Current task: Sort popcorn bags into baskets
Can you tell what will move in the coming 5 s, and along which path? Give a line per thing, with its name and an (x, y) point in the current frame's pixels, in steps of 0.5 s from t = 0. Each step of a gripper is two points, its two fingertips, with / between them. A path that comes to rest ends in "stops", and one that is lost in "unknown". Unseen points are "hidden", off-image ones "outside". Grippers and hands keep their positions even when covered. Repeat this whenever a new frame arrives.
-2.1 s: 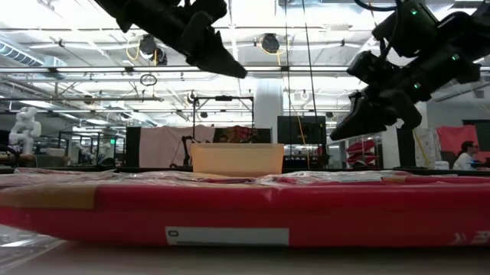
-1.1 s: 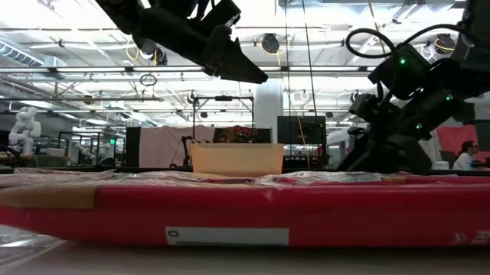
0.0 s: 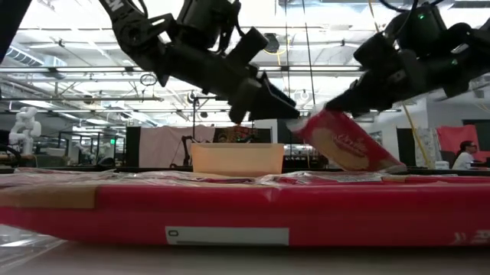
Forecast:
red popcorn bag: (346, 142) (348, 131) (334, 117) (295, 85) (256, 52) (225, 28) (227, 36) (230, 44) (241, 90) hidden hidden
robot's left gripper: (296, 103)/(299, 112) (306, 95)/(307, 101) (297, 104)/(297, 105) (230, 51)/(230, 51) (203, 31)/(203, 31) (193, 28)/(193, 28) (190, 22)/(190, 22) (184, 71)/(191, 65) (182, 87)/(190, 79) (184, 83)/(190, 76) (184, 81)/(190, 75)
robot's right gripper: (326, 105)/(326, 105) (329, 87)/(329, 87) (316, 60)/(316, 60) (313, 33)/(313, 39) (289, 59)/(290, 63) (252, 34)/(254, 42) (243, 18)/(244, 21) (250, 36)/(250, 36) (262, 83)/(262, 84) (255, 119)/(256, 119) (257, 127)/(258, 128)

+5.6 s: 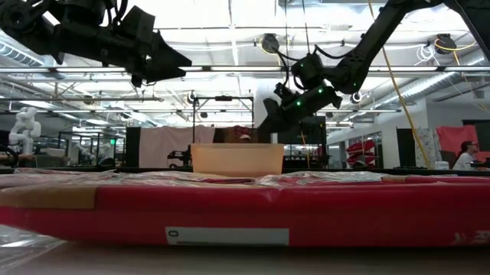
red popcorn bag: (88, 176) (88, 176) (88, 176) (88, 176) (88, 176) (88, 176) (88, 176) (90, 176) (99, 175) (114, 172) (119, 178)
robot's left gripper: (187, 73)/(192, 64) (188, 71)/(192, 62) (187, 72)/(192, 64) (182, 91)/(187, 83) (135, 149)/(144, 141) (80, 145)/(93, 123) outside/(19, 149) (21, 189)/(45, 175) (78, 171)/(78, 171) (101, 151)/(101, 151) (72, 169)/(80, 162)
robot's right gripper: (258, 129)/(264, 131) (246, 138)/(249, 139) (254, 165)/(256, 165) (244, 134)/(245, 134) (239, 89)/(239, 90) (259, 93)/(259, 93) (260, 93)/(259, 94) (258, 89)/(258, 89) (254, 76)/(254, 77) (239, 80)/(241, 83) (209, 97)/(211, 99)

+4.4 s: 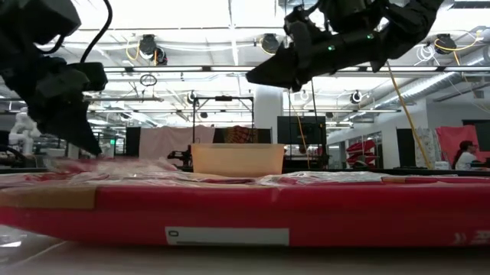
red popcorn bag: (112, 169) (119, 178) (123, 177) (139, 163) (166, 132) (190, 102) (205, 79) (220, 57) (227, 38) (230, 67) (230, 116)
robot's left gripper: (100, 153)/(100, 153) (77, 167)/(80, 164) (82, 188)/(95, 168) (103, 172)/(104, 172) (140, 120)/(140, 120) (163, 91)/(163, 91) (169, 77)/(173, 79) (181, 69)/(186, 65) (201, 31)/(200, 24) (210, 51)/(210, 50) (217, 104)/(218, 102)
robot's right gripper: (246, 79)/(248, 81) (209, 96)/(212, 99) (209, 95)/(211, 97) (204, 85)/(206, 88) (211, 95)/(216, 100) (209, 89)/(213, 96) (224, 89)/(225, 90) (230, 55)/(230, 56) (235, 42)/(235, 43) (255, 59)/(258, 64) (292, 62)/(297, 66)

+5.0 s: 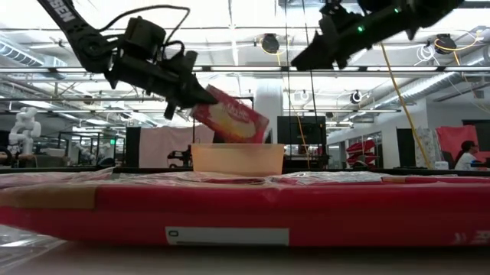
red popcorn bag: (230, 116) (229, 132) (227, 148) (232, 161) (232, 161) (232, 161) (234, 165) (237, 170) stops
red popcorn bag: (195, 180) (195, 180) (195, 180) (195, 180) (195, 180) (195, 180) (195, 180) (195, 180) (195, 180) (202, 180) (208, 162)
robot's left gripper: (217, 104)/(218, 102) (217, 112)/(221, 107) (209, 120)/(214, 114) (195, 111)/(200, 106) (208, 115)/(211, 113) (216, 144)/(216, 146) (215, 137)/(216, 138) (190, 104)/(185, 99) (161, 154)/(167, 136) (184, 187)/(199, 166) (208, 144)/(208, 143)
robot's right gripper: (292, 62)/(297, 66) (303, 67)/(307, 70) (303, 68)/(307, 70) (304, 79)/(308, 82) (287, 89)/(292, 94) (283, 88)/(288, 94) (283, 91)/(288, 96) (287, 98)/(288, 106) (291, 92)/(292, 102) (291, 93)/(291, 101) (275, 80)/(277, 90)

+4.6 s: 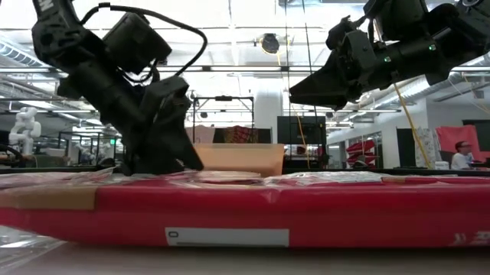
red popcorn bag: (204, 180) (209, 157) (214, 135) (219, 119) (225, 103) (222, 76) (219, 65) (220, 46) (233, 51) (274, 132) (295, 169)
robot's left gripper: (188, 187)/(197, 175) (212, 120)/(212, 120) (206, 90)/(206, 90) (206, 90)/(206, 90) (194, 84)/(197, 81) (166, 94)/(169, 90) (166, 89)/(168, 85) (181, 77)/(184, 73) (199, 60)/(201, 38) (225, 68)/(226, 57) (215, 102)/(214, 97)
robot's right gripper: (291, 93)/(291, 100) (270, 78)/(273, 89) (240, 62)/(245, 80) (233, 106)/(235, 114) (244, 100)/(244, 100) (233, 32)/(233, 32) (237, 51)/(237, 51) outside outside outside (299, 129)/(302, 134)

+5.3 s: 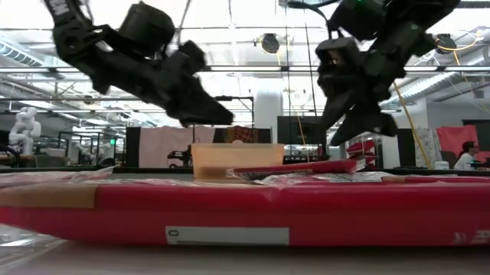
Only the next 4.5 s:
red popcorn bag: (295, 169) (295, 168) (296, 167) (294, 165) (282, 147) (267, 79) (242, 108) (241, 126) (238, 128) (239, 135)
robot's left gripper: (233, 122)/(233, 119) (243, 173)/(244, 173) (241, 180)/(242, 180) (242, 180)/(243, 179) (223, 139)/(223, 137) (189, 117)/(189, 113) (184, 119)/(183, 116) (183, 115)/(182, 111) stops
robot's right gripper: (324, 131)/(335, 144) (354, 157)/(370, 171) (330, 141)/(342, 156) (322, 149)/(326, 155) (306, 119)/(306, 120) (286, 62)/(286, 62) (258, 92)/(258, 92) (255, 112)/(255, 112) (251, 113)/(251, 113) (251, 118)/(252, 119)

